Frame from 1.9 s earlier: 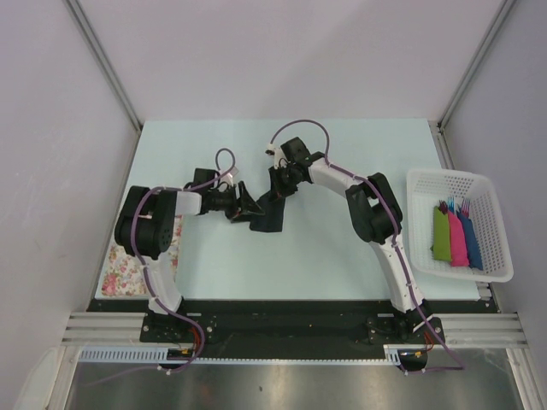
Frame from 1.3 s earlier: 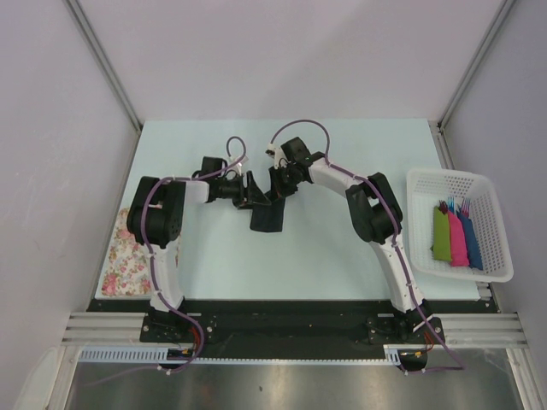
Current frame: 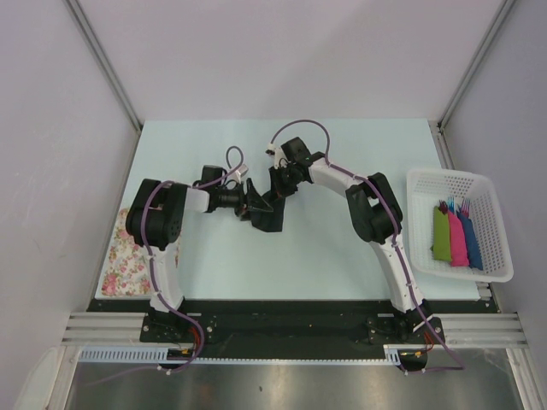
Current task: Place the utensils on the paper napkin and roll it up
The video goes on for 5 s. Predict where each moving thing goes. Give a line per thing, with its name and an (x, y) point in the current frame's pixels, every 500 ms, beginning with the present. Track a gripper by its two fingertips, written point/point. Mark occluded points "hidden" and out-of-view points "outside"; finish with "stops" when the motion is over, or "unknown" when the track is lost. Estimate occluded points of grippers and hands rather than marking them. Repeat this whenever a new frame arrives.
robot's left gripper: (266, 216)/(272, 209) (263, 208)/(270, 204) (263, 211)/(273, 209) (263, 215)/(276, 215) (268, 205)/(278, 206) (260, 220)/(266, 215) (264, 215)/(269, 207) (259, 217)/(267, 209) (264, 206)/(265, 206) (274, 214)/(274, 214) (273, 217)/(273, 217)

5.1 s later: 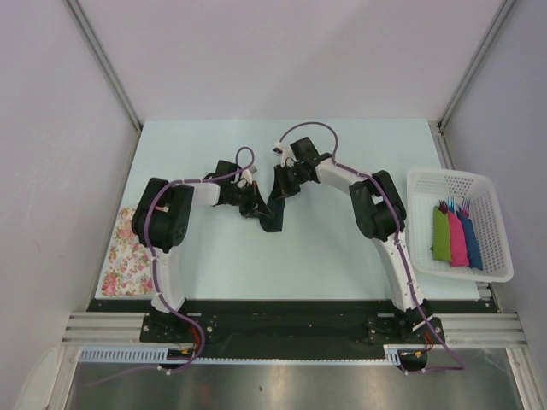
robot's left gripper: (273, 217)/(273, 217) (273, 217)/(273, 217) (273, 217)/(273, 217) (275, 214)/(275, 214) (285, 208)/(285, 208) (283, 217)/(285, 216) (282, 219)/(289, 215) (282, 219)/(290, 215) (282, 219)/(291, 214) (282, 218)/(290, 212) (278, 214)/(283, 211)
robot's right gripper: (271, 200)/(272, 200) (277, 193)/(278, 193) (276, 199)/(276, 199) (277, 199)/(277, 199) (277, 198)/(277, 198) (277, 198)/(277, 198) (278, 197)/(278, 198) (279, 190)/(287, 195) (282, 201)/(285, 202) stops

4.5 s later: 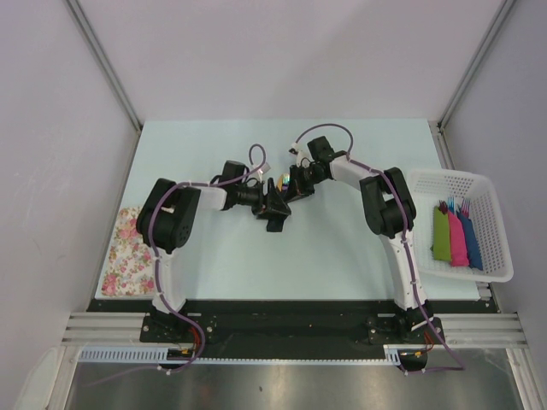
robot's left gripper: (282, 218)/(291, 212) (279, 214)/(283, 211) (271, 212)/(274, 209) (279, 222)/(280, 221) (279, 229)/(280, 227) (278, 229)/(280, 227) (278, 229)/(280, 228) (278, 223)/(281, 220) (285, 226)/(287, 224) (282, 232)/(283, 230) (284, 224)/(285, 222)
robot's right gripper: (284, 203)/(284, 203) (285, 203)/(285, 203) (284, 203)/(284, 203) (284, 203)/(284, 203) (284, 202)/(285, 202) (282, 195)/(283, 195) (278, 212)/(279, 212) (282, 216)/(282, 216) stops

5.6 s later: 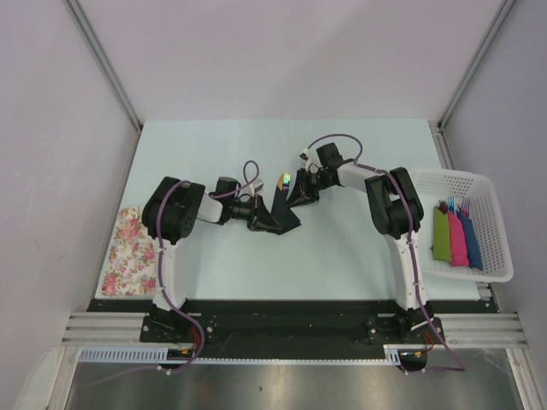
black paper napkin: (283, 212) (283, 212) (283, 212) (283, 212) (283, 212) (282, 211) (280, 208) (278, 202) (281, 194) (282, 189) (279, 189)
iridescent fork: (280, 201) (280, 201) (280, 201) (280, 201) (280, 201) (280, 200) (278, 198) (277, 193) (277, 184) (277, 179) (273, 178)
gold knife: (277, 202) (277, 202) (277, 202) (277, 202) (277, 202) (277, 201) (276, 199) (278, 193) (278, 183) (278, 177) (274, 176)
robot's left gripper: (280, 228)/(280, 228) (280, 228)/(280, 228) (280, 228)/(280, 228) (280, 228)/(280, 228) (280, 227)/(281, 226) (268, 203)/(276, 196) (243, 180)/(258, 174) (234, 171)/(252, 167) (224, 156)/(243, 155) (205, 143)/(225, 145) (234, 158)/(244, 175)
robot's right gripper: (287, 205)/(289, 206) (284, 192)/(289, 194) (281, 193)/(288, 196) (282, 196)/(287, 197) (285, 197)/(285, 197) (285, 196)/(285, 196) (282, 191)/(282, 191) (281, 185)/(281, 185) (279, 176)/(279, 176) (279, 170)/(279, 170) (278, 160)/(278, 160)

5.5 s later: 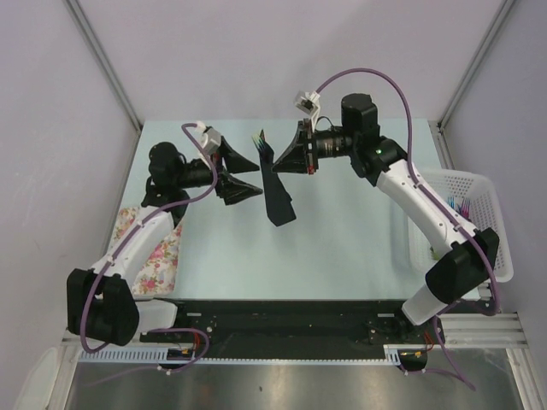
black paper napkin: (276, 190) (272, 197) (272, 196) (273, 196) (274, 197) (274, 193) (274, 187) (271, 181) (268, 175) (267, 159) (261, 143)
iridescent fork: (269, 178) (265, 186) (265, 185) (265, 185) (265, 184) (265, 180) (264, 174) (266, 171) (267, 169) (260, 148) (250, 131)
gold knife: (271, 175) (267, 183) (267, 183) (267, 182) (267, 183) (266, 179) (265, 173) (268, 169) (268, 166) (259, 145) (248, 128)
robot's left gripper: (260, 168)/(263, 190) (268, 174)/(268, 193) (271, 174)/(270, 189) (272, 177)/(271, 185) (272, 181)/(272, 181) (270, 170)/(270, 170) (270, 169)/(270, 169) (276, 172)/(276, 172) (277, 171)/(277, 171) (261, 136)/(261, 136) (254, 122)/(254, 122)
robot's right gripper: (272, 168)/(272, 168) (266, 178)/(266, 178) (265, 177)/(265, 177) (265, 175)/(265, 175) (267, 176)/(268, 168) (287, 200)/(290, 180) (291, 194)/(291, 194) (282, 185)/(282, 185) (264, 184)/(264, 184) (290, 158)/(297, 148) (284, 141)/(300, 122)

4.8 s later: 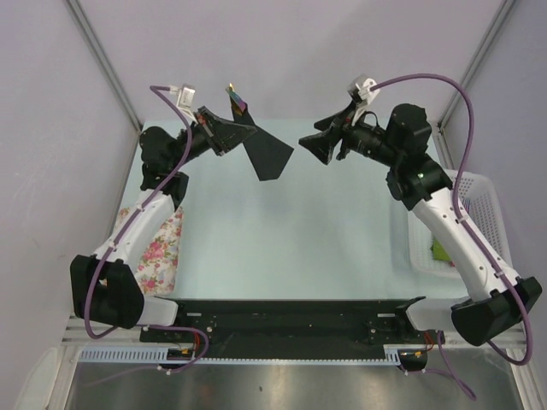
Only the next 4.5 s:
black paper napkin: (263, 146) (258, 139) (256, 138) (255, 139) (254, 141) (252, 139) (250, 136) (250, 132) stops
iridescent fork: (251, 134) (249, 127) (248, 127) (249, 127) (250, 129) (248, 127) (246, 124) (247, 120) stops
gold knife: (250, 131) (247, 124) (246, 123) (247, 125) (249, 127) (247, 125) (244, 122) (245, 118) stops
robot's left gripper: (255, 127)/(255, 127) (253, 119)/(253, 119) (252, 117)/(252, 117) (254, 121)/(254, 121) (257, 125)/(257, 125) (258, 125)/(258, 125) (251, 128)/(254, 134) (258, 134)/(259, 141) (259, 135)/(259, 138) (259, 135)/(259, 135)
robot's right gripper: (299, 140)/(313, 125) (263, 150)/(276, 132) (257, 155)/(267, 139) (252, 160)/(261, 143) (251, 164)/(254, 156) (250, 164)/(252, 159) (249, 155)/(250, 153) (248, 150)/(249, 148) stops

